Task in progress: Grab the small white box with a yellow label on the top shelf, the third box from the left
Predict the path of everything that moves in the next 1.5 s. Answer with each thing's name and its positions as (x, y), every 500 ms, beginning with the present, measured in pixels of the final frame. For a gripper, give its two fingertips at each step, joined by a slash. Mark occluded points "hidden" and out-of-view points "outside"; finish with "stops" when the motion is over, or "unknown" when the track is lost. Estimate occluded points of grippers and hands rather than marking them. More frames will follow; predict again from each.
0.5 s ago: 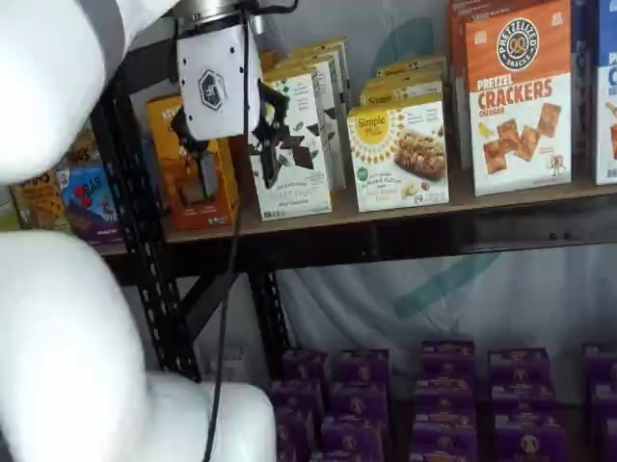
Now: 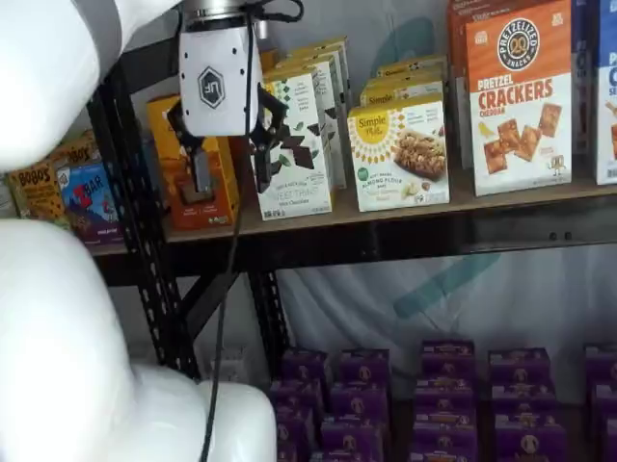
gripper: (203, 187)/(259, 190) (220, 185)/(275, 177) (242, 171)/(296, 161) (264, 161)/(317, 151)

